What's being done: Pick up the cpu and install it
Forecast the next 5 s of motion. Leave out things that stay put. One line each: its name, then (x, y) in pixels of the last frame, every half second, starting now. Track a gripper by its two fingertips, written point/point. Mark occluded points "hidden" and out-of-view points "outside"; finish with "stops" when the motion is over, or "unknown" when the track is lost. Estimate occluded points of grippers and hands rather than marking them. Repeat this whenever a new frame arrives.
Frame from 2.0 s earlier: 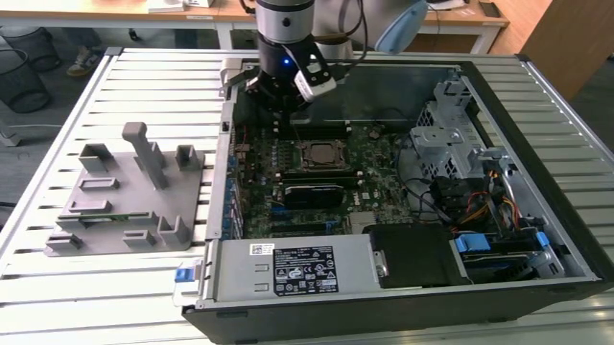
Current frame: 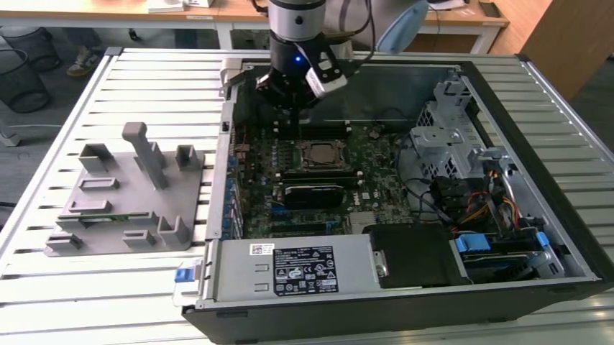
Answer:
metal CPU socket lever: (297, 130) (308, 131) (318, 134) stops
gripper: (295, 127)/(294, 127) (307, 127)/(307, 127) (315, 126)/(314, 126) (315, 127)/(314, 127) (318, 130)/(317, 130) (321, 131)/(321, 131) (321, 133)/(321, 133) stops

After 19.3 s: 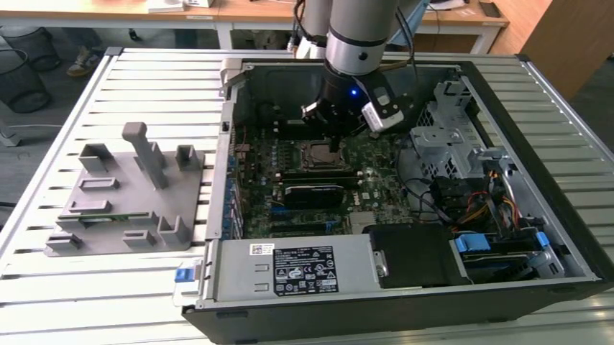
gripper: (332, 154)/(332, 154) (333, 158)/(332, 158) (333, 161)/(333, 161) (333, 163)/(333, 163) (332, 164)/(332, 164) (328, 166)/(327, 166) (320, 167)/(319, 167) (318, 166)/(317, 166) stops

